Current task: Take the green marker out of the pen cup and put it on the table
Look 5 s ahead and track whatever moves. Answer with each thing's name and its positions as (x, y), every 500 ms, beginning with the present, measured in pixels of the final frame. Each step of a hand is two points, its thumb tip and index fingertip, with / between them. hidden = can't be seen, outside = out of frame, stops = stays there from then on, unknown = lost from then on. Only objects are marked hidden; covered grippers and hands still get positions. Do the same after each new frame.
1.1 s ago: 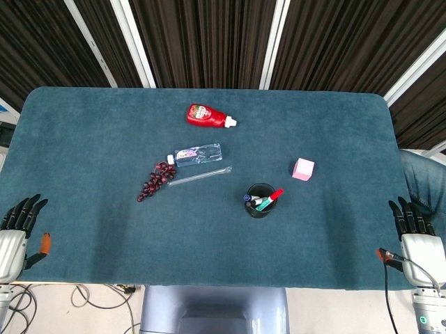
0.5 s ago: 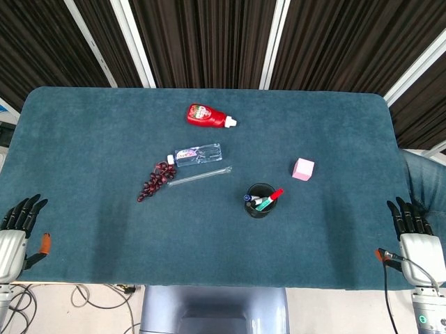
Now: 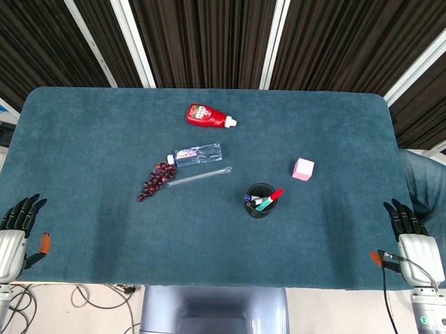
right robot hand: (371, 253)/(385, 203) (362, 242)/(381, 197) (344, 217)/(364, 187) (322, 203)/(330, 184) (304, 198)/(310, 185) (292, 198)/(299, 186) (282, 195)/(289, 184) (280, 194)/(284, 187) (278, 194)/(282, 186) (275, 194)/(280, 185) (274, 193)/(279, 186)

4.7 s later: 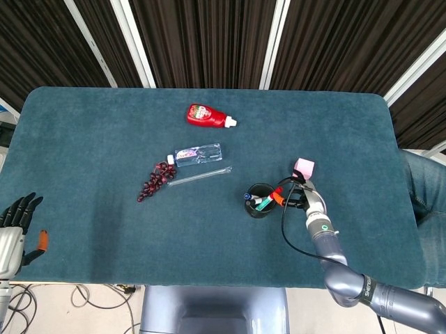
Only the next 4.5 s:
green marker with red cap: (269, 199) (269, 200) (274, 190) (289, 173) (302, 175) (302, 188) (301, 193) (312, 192) stops
right robot hand: (273, 193)/(279, 184) (275, 193)/(279, 187) (279, 183)/(284, 177) (295, 165)/(301, 159) (309, 168)/(313, 162) (306, 181)/(311, 174) (300, 185)/(311, 168) (300, 183)/(321, 149) (313, 191)/(332, 146) (362, 225)/(382, 172)

